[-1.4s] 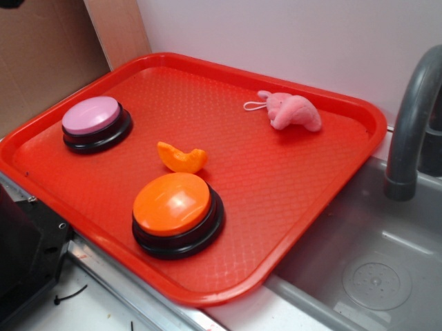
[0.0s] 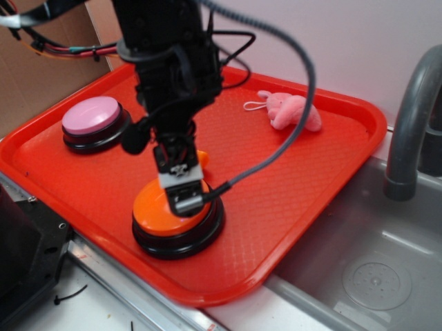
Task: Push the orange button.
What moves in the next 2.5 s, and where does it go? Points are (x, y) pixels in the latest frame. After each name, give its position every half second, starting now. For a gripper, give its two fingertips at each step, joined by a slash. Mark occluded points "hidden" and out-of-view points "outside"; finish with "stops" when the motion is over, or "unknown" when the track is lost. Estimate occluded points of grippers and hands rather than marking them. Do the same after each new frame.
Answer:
robot's right gripper: (185, 151)/(198, 200) (182, 179)/(188, 226) (200, 182)/(206, 229) (195, 149)/(200, 197) (184, 130)/(188, 179) (176, 127)/(179, 175)

